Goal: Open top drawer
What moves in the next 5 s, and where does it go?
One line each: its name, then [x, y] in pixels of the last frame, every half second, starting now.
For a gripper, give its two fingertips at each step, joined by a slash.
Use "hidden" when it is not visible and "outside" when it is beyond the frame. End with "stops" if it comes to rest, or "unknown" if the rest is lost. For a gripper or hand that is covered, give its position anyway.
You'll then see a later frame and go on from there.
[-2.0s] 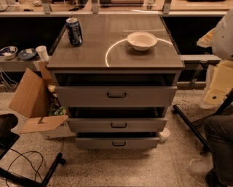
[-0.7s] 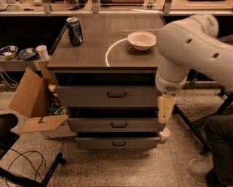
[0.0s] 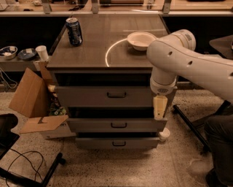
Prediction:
grey drawer with black handle: [116, 91] [116, 91] [116, 91] [116, 92] [116, 95] [116, 98] [116, 99] [115, 101] [116, 102] [116, 104] [116, 106]
robot gripper with yellow fingers: [158, 119]/[157, 109] [153, 118]/[153, 108] [150, 117]/[150, 107] [149, 116]/[148, 107] [150, 114]/[150, 107] [152, 113]/[151, 107] [152, 111]/[151, 106] [155, 115]/[154, 109] [157, 118]/[156, 112] [159, 122]/[159, 116] [161, 125]/[161, 119]

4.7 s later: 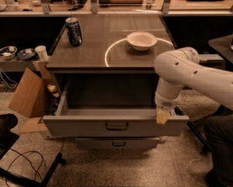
grey drawer with black handle: [116, 106] [116, 107] [116, 108] [116, 108] [116, 108] [116, 108] [116, 108] [116, 109] [116, 114] [116, 119] [116, 121]
robot gripper with yellow fingers: [161, 123]/[160, 118] [162, 126]/[161, 120] [162, 127]/[162, 121] [163, 128]/[162, 122] [163, 128]/[163, 123] [164, 138]/[163, 127] [166, 144]/[165, 131] [169, 151]/[168, 140] [171, 150]/[170, 143] [176, 157]/[175, 150] [178, 160]/[177, 153]

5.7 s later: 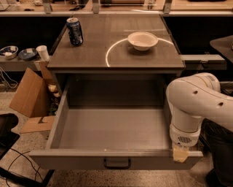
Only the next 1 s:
robot gripper with yellow fingers: [179, 161]/[177, 154] [185, 165]/[182, 154] [191, 168]/[187, 153]

